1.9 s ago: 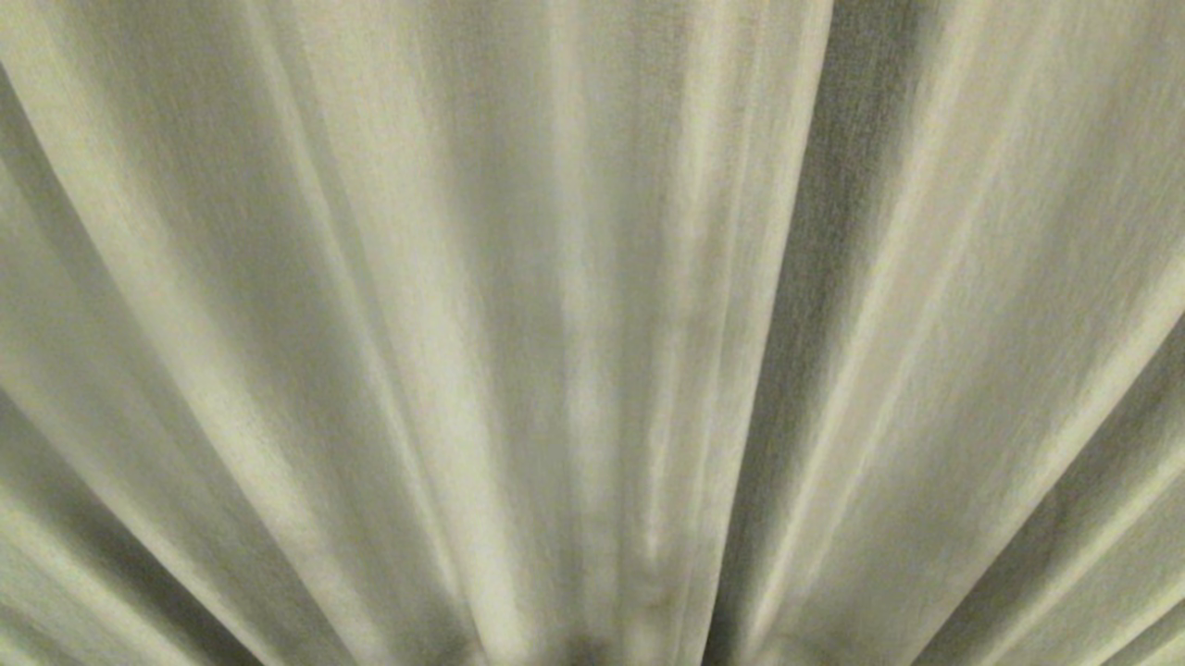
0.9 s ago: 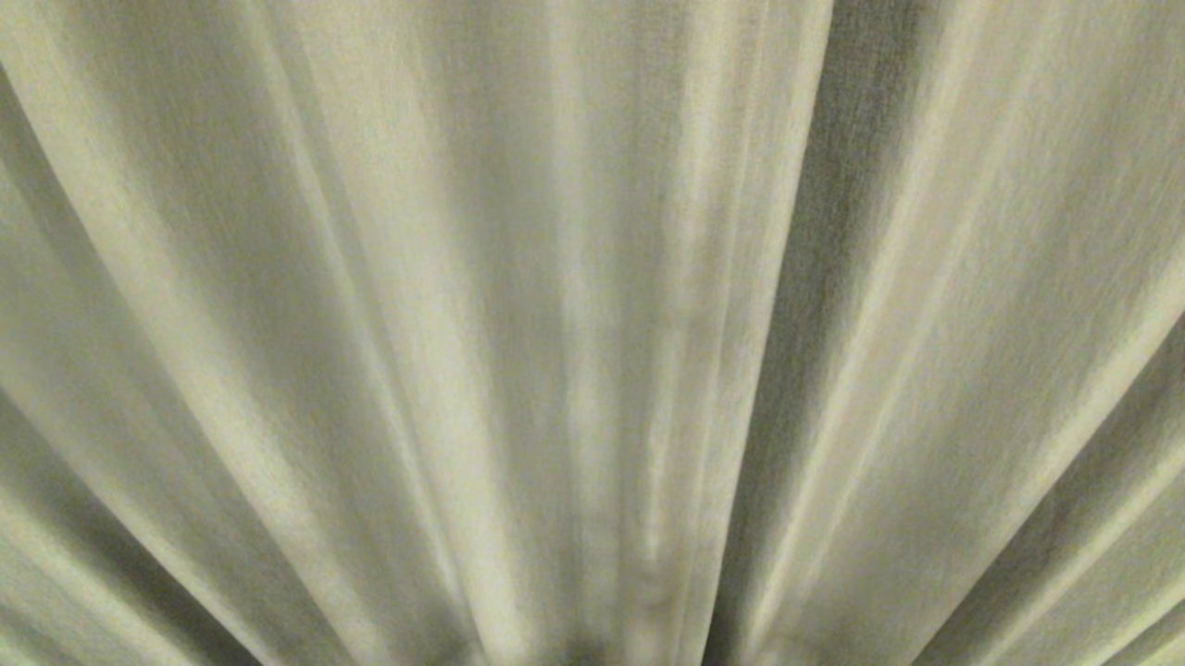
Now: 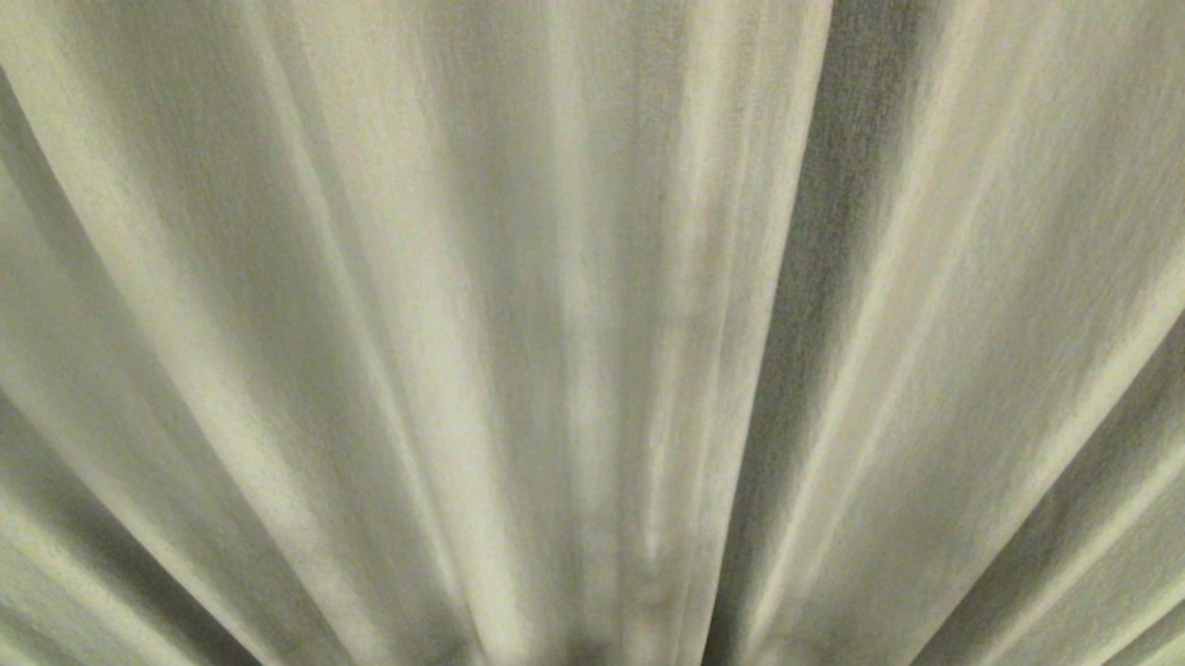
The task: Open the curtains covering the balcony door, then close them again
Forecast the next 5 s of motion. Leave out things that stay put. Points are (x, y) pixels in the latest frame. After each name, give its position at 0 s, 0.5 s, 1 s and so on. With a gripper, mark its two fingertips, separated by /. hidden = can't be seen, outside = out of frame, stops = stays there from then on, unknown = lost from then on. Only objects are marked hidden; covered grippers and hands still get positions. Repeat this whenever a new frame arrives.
beige heavy curtain: (392, 322) (392, 322) (392, 322) (392, 322) (392, 322) (392, 322) (392, 322) (392, 322) (392, 322) (389, 322) (363, 326)
beige heavy curtain: (976, 348) (976, 348) (976, 348) (976, 348) (976, 348) (975, 348) (974, 348) (977, 348) (987, 350) (1044, 353) (1085, 381)
robot's right gripper: outside outside outside (1001, 136)/(1033, 109) (904, 90)/(989, 59) (811, 72)/(904, 38) (843, 53)/(901, 35) (968, 26)/(973, 25) (1167, 7)/(1171, 7) outside outside

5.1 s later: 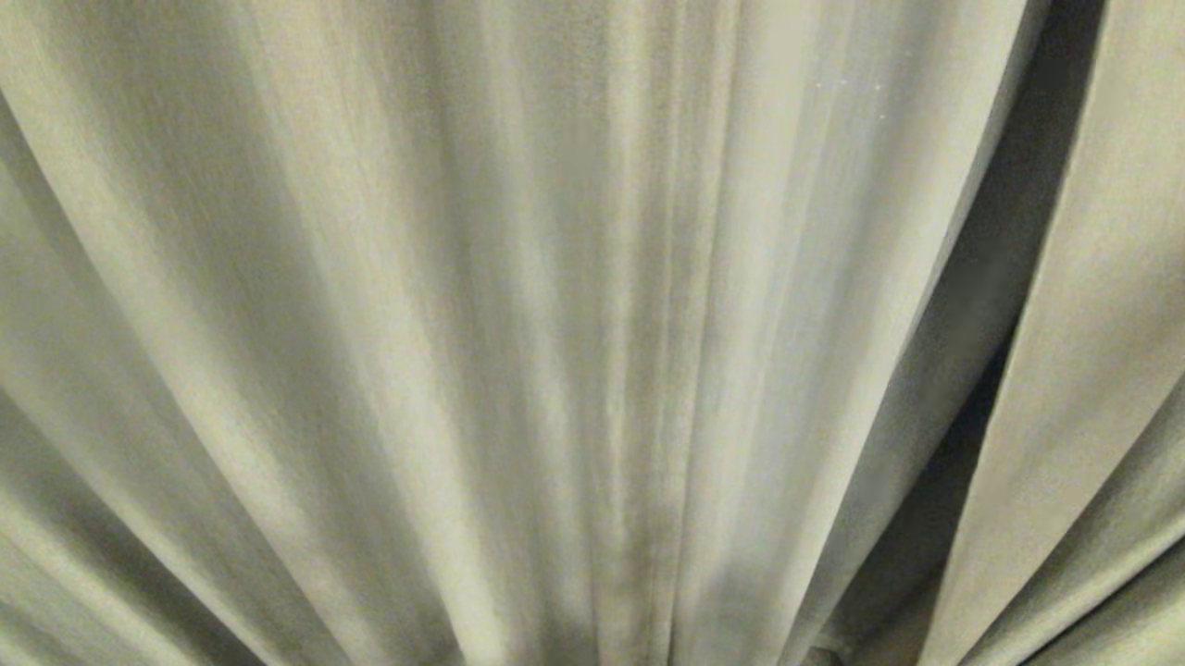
beige heavy curtain: (355, 327) (304, 337) (243, 351) (197, 371) (157, 398) (123, 445) (104, 496) (94, 522) (82, 557) (69, 585) (57, 612)
beige heavy curtain: (1096, 388) (1096, 401) (1073, 403) (1049, 395) (1043, 412) (1064, 448) (1085, 529) (1114, 586) (1133, 609) stops
robot's right gripper: outside outside outside outside outside outside outside outside (1183, 408)/outside (1163, 561)/(1165, 559) outside

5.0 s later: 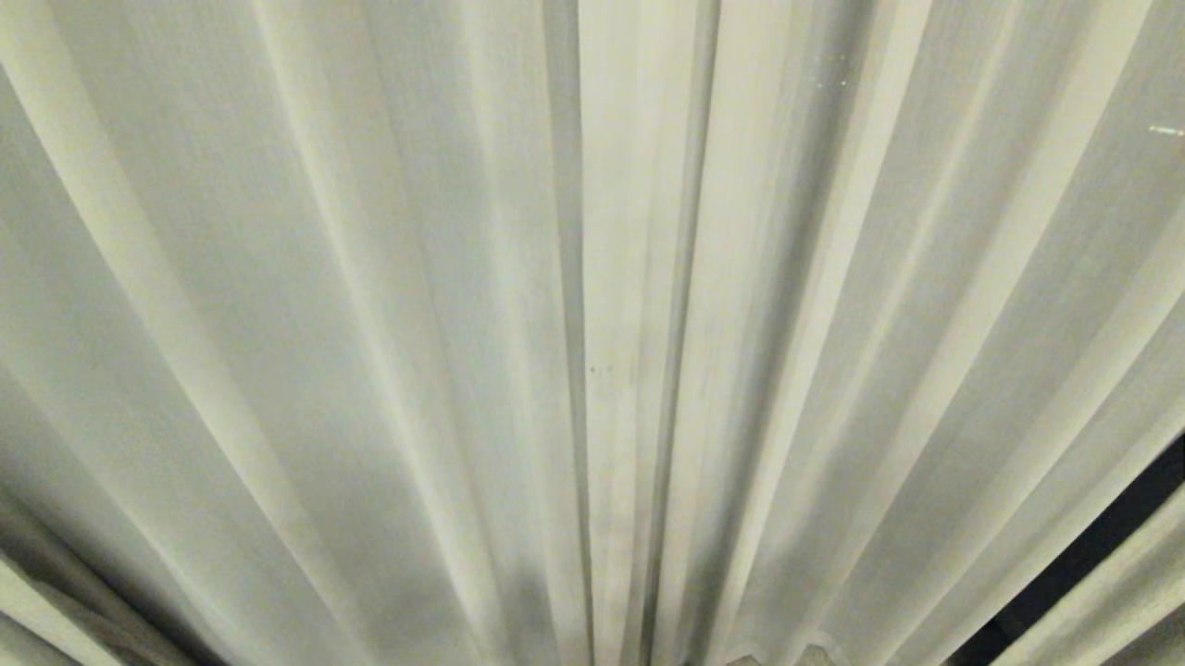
beige heavy curtain: (57, 612) (47, 626) (37, 629) (31, 635) (26, 640) stops
beige heavy curtain: (1126, 609) (1131, 619) (1157, 642) (1166, 649) (1174, 657) hidden hidden (1171, 655) (1164, 648) (1168, 653) (1176, 659)

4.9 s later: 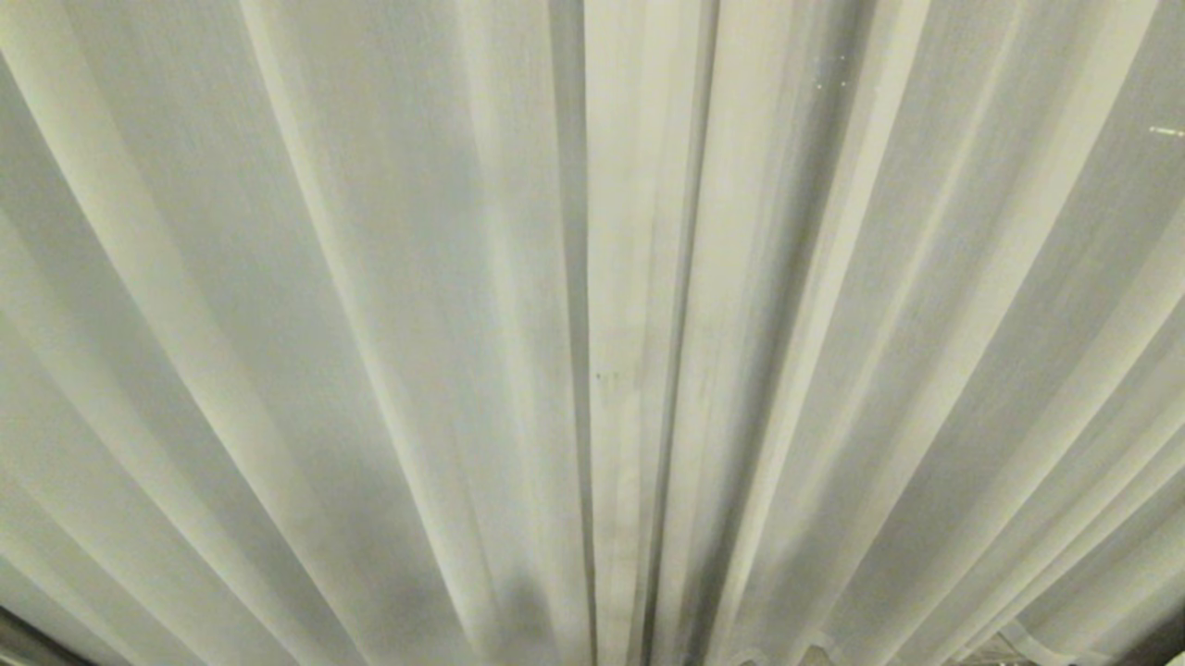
beige heavy curtain: (1176, 659) (1175, 658) (1163, 647) (1154, 640) stops
white sheer curtain: (343, 326) (339, 326) (293, 331) (259, 340) stops
white sheer curtain: (930, 333) (926, 333) (878, 326) (838, 318) stops
robot's left gripper: outside outside outside outside outside outside outside outside outside (39, 243)/(74, 260) (207, 208)/(291, 239)

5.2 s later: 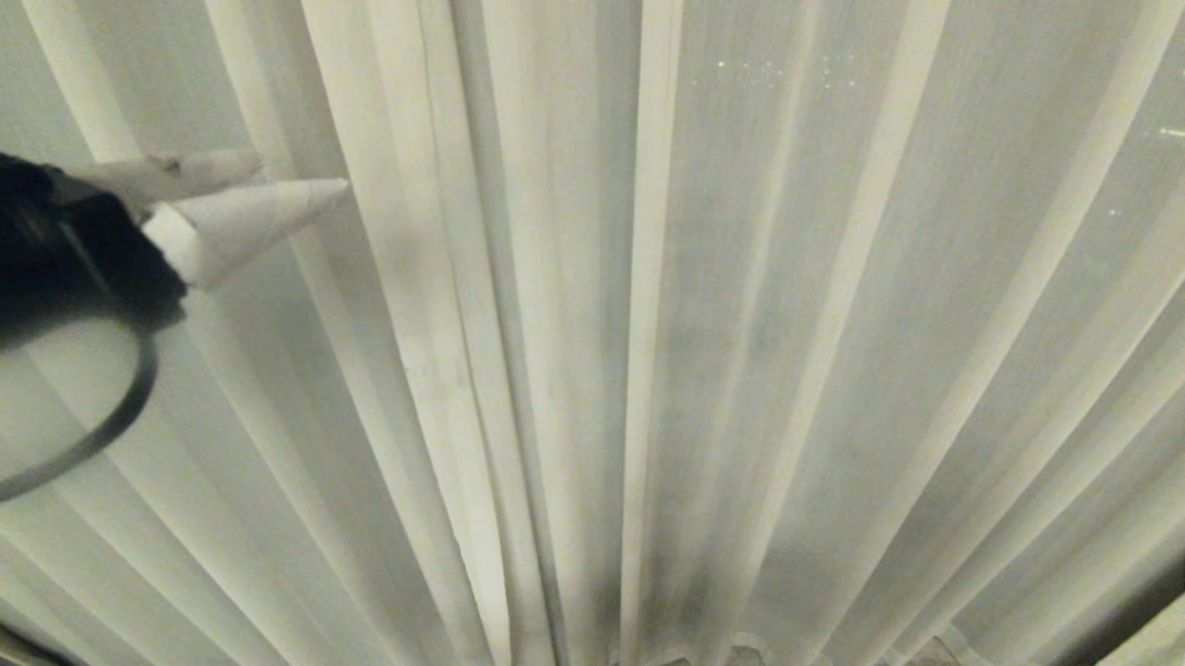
white sheer curtain: (255, 340) (255, 340) (255, 340) (255, 340) (258, 340) (258, 342) (252, 345) (233, 354) (209, 366) (189, 370) (179, 367)
robot's left gripper: (242, 163)/(341, 186) (301, 86)/(417, 94) (348, 45)/(465, 54) (367, 31)/(483, 42) (388, 39)/(496, 50) (429, 42)/(458, 45) (423, 44)/(427, 44) (349, 19)/(353, 19) outside (100, 34)/(107, 34) (115, 24)/(121, 24)

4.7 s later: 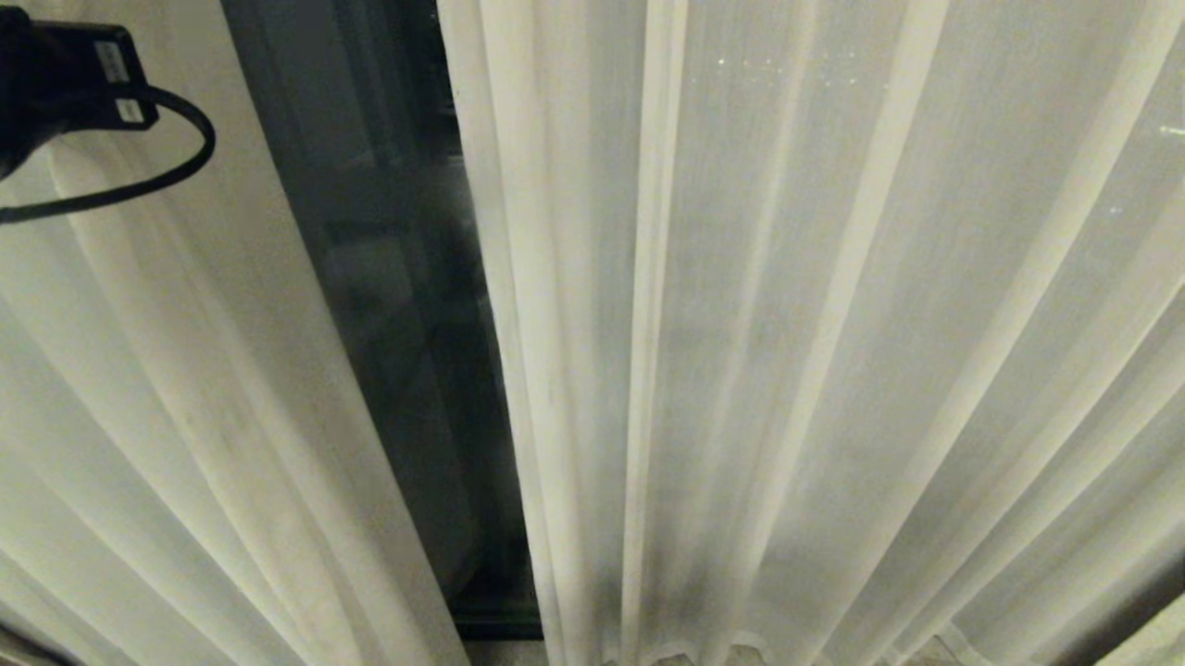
beige heavy curtain: (32, 640) (32, 640) (32, 640) (32, 640) (43, 634) (58, 625) (69, 614) (77, 601) (86, 587) (91, 577) (83, 585)
white sheer curtain: (181, 368) (176, 366) (202, 356) (227, 349) (239, 342) (257, 336) (271, 331) (276, 327) (276, 324) (243, 327) (228, 333)
white sheer curtain: (837, 318) (833, 318) (873, 325) (918, 336) (959, 347) (999, 363) (1029, 387) (1055, 429) (1078, 471) (1079, 490) (1079, 490)
robot's left gripper: (102, 32)/(108, 32) (115, 23)/(121, 23) (116, 25)/(122, 25) (115, 27)/(121, 27) (117, 36)/(124, 36) (116, 44)/(122, 44) (108, 46)/(114, 46) (103, 49)/(110, 50) stops

